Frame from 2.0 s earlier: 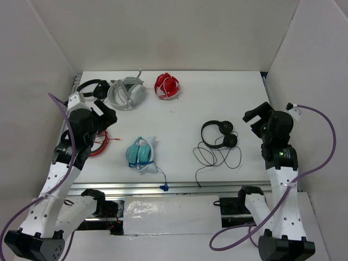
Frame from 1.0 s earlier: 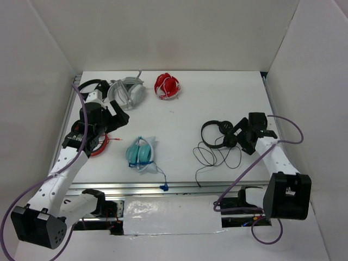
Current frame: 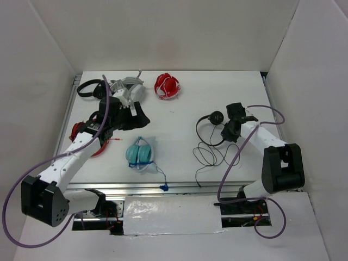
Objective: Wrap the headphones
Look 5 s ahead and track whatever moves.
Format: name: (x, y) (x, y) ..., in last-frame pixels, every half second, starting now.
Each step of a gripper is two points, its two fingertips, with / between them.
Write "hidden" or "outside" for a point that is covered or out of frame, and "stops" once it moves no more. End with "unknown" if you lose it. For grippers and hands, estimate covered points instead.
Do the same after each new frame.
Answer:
black wired headphones: (214, 130) (199, 118) (188, 114) (183, 109) (176, 86) (168, 63) (150, 46) (138, 43) (161, 84) (185, 128) (190, 147)
robot's left gripper: (134, 123)/(149, 121) (166, 122)/(181, 121) (167, 118)/(170, 117) (162, 114)/(163, 114) (153, 94)/(154, 94) (147, 69)/(148, 69) (128, 53)/(129, 53) (118, 56)/(119, 55) (142, 87)/(143, 86) (170, 116)/(171, 117) (181, 128)/(181, 129)
robot's right gripper: (225, 139)/(225, 139) (206, 127)/(207, 127) (193, 125)/(194, 126) (179, 120)/(191, 129) (193, 132)/(210, 131) (194, 132)/(211, 127) (187, 130)/(198, 126) (184, 148)/(184, 148) (178, 139)/(178, 139) (200, 107)/(200, 107) (215, 83)/(215, 83)

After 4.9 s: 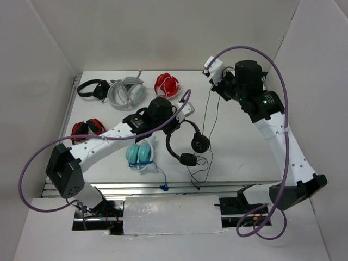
black wired headphones: (190, 145) (189, 160) (189, 151) (193, 119) (186, 95) (171, 87) (178, 110) (185, 122) (186, 133) (187, 137) (187, 123)
robot's left gripper: (179, 126)/(180, 127) (185, 137)/(185, 138) (180, 129)/(181, 130) (176, 106)/(177, 107) (160, 87)/(161, 87) (146, 90)/(147, 89) (156, 106)/(157, 106) (170, 114)/(171, 114) (169, 121)/(170, 121) (172, 125)/(172, 126) (171, 113)/(172, 114)
robot's right gripper: (216, 85)/(216, 85) (208, 82)/(208, 82) (212, 99)/(212, 99) (203, 114)/(203, 114) (191, 134)/(191, 134) (182, 139)/(182, 139) (197, 115)/(197, 115) (206, 96)/(212, 93) (213, 90)/(222, 86) (205, 92)/(214, 87) (194, 112)/(211, 104)

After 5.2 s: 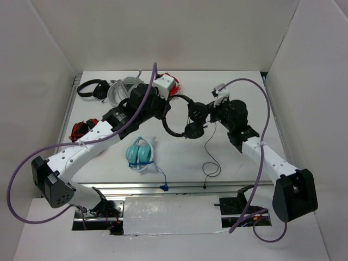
black wired headphones: (188, 117) (190, 91) (163, 57) (141, 53) (134, 65) (153, 92) (173, 126) (185, 143) (185, 145) (186, 140) (181, 106)
robot's left gripper: (170, 106)/(171, 107) (169, 82)/(170, 82) (141, 59)/(142, 59) (115, 56)/(116, 56) (106, 74)/(107, 74) (133, 99)/(134, 99) (158, 120)/(159, 120) (172, 132)/(173, 133) (169, 133)/(170, 133) (171, 132)/(172, 132) (163, 93)/(163, 93)
robot's right gripper: (196, 111)/(212, 102) (190, 118)/(203, 111) (173, 137)/(174, 136) (171, 149)/(171, 149) (184, 140)/(184, 140) (193, 102)/(193, 102) (197, 78)/(197, 78) (210, 68)/(210, 68) (217, 81)/(217, 81) (217, 84)/(217, 84) (188, 108)/(189, 107)

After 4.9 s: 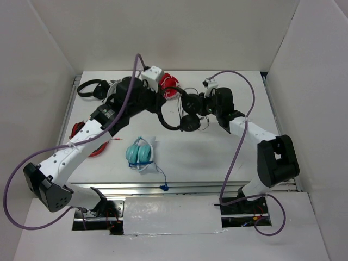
black wired headphones: (183, 110) (168, 74) (144, 52) (138, 62) (158, 98) (175, 126) (183, 136) (187, 113) (184, 98) (175, 80) (162, 85)
robot's left gripper: (166, 99)/(167, 100) (148, 65)/(149, 65) (124, 52)/(125, 52) (113, 65)/(114, 64) (137, 96)/(137, 96) (161, 122)/(162, 123) (166, 123)/(167, 124) (173, 97)/(174, 98) (163, 88)/(164, 89) (148, 79)/(149, 79) (137, 90)/(138, 90)
robot's right gripper: (193, 106)/(194, 106) (160, 120)/(163, 117) (153, 147)/(153, 147) (163, 137)/(163, 137) (190, 107)/(190, 107) (207, 80)/(207, 80) (198, 98)/(202, 95) (178, 115)/(182, 110) (172, 124)/(174, 122) (173, 143)/(176, 142) (185, 140)/(189, 139)

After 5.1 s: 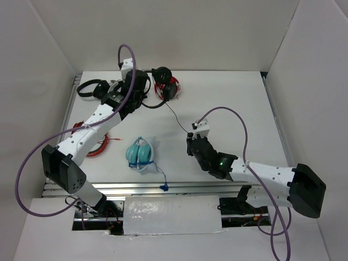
black wired headphones: (159, 86) (173, 106) (185, 127) (191, 141) (188, 146) (187, 139) (185, 141) (183, 138) (184, 133) stops
robot's left gripper: (137, 91)/(137, 91) (152, 105)/(153, 105) (171, 125)/(172, 125) (175, 135)/(176, 135) (172, 136)/(173, 137) (170, 131)/(171, 132) (169, 131)/(170, 132) (167, 130)/(168, 130) (167, 128)/(168, 129) (167, 126)/(168, 126) (167, 129)/(168, 130)
robot's right gripper: (187, 139)/(191, 139) (189, 117)/(193, 114) (197, 107)/(201, 104) (198, 114)/(200, 111) (195, 122)/(209, 110) (203, 117)/(220, 110) (194, 105)/(207, 104) (195, 120)/(208, 117) (171, 137)/(182, 134) (169, 130)/(170, 130) (182, 120)/(182, 120)

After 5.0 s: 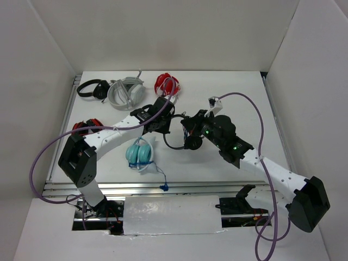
black wired headphones: (185, 133) (185, 136) (185, 139) (184, 139) (183, 138) (184, 138) (187, 138) (193, 136) (201, 125) (201, 119) (202, 118)
robot's left gripper: (167, 129)/(168, 130) (168, 131)/(169, 131) (165, 134)/(166, 134) (165, 133)/(166, 133) (165, 132)/(166, 133) (164, 131)/(165, 131) (168, 132)/(169, 132) (177, 133)/(177, 133) (189, 123)/(189, 123) (183, 115)/(185, 116) (179, 114)/(187, 115)
robot's right gripper: (182, 120)/(182, 120) (184, 113)/(186, 113) (188, 110)/(195, 110) (180, 117)/(198, 113) (182, 118)/(200, 115) (192, 116)/(211, 116) (206, 107)/(225, 110) (229, 111)/(247, 118) (230, 117)/(246, 125) stops

